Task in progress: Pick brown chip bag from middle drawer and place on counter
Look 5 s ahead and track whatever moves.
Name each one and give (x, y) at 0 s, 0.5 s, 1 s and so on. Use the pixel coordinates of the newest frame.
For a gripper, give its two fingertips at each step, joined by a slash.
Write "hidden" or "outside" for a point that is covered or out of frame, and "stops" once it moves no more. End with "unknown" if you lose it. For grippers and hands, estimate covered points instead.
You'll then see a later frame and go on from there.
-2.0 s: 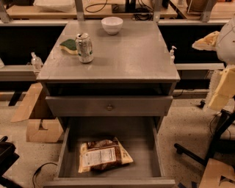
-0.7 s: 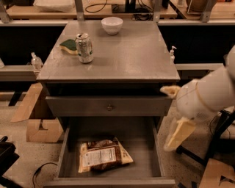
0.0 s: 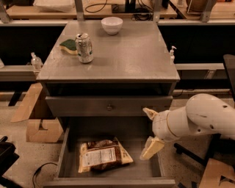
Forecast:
robot gripper: (143, 109)/(142, 158) (138, 113)/(136, 160) (127, 120)/(126, 164) (121, 125)/(120, 166) (115, 128)/(116, 169) (107, 135)/(109, 173) (102, 142)/(104, 173) (99, 149)/(101, 167) (98, 150)/(99, 165) (99, 150)/(100, 163) (102, 151)/(102, 162)

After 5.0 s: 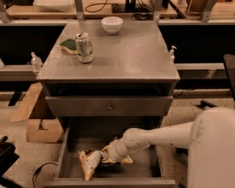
brown chip bag: (104, 158) (111, 156) (117, 155) (124, 146) (127, 141) (137, 121) (147, 101) (156, 79) (161, 63) (157, 60) (145, 52)
robot gripper: (102, 151)/(102, 162) (109, 149)/(109, 159) (117, 147)/(116, 156) (123, 137)/(122, 148) (126, 131)/(124, 143) (135, 111)/(133, 123) (144, 91)/(141, 103) (152, 68)/(148, 81) (157, 50)/(152, 65) (153, 48)/(149, 62) (142, 41)/(138, 54)

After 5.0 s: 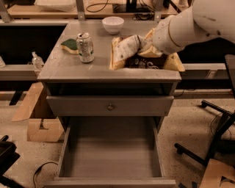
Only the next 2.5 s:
brown chip bag: (145, 52) (139, 46) (136, 44) (138, 45) (138, 46) (137, 49)
robot gripper: (142, 41)/(138, 54) (136, 35)/(132, 47) (133, 34)/(130, 46) (135, 35)/(132, 47) (136, 36)/(133, 47) (134, 34)/(131, 55)

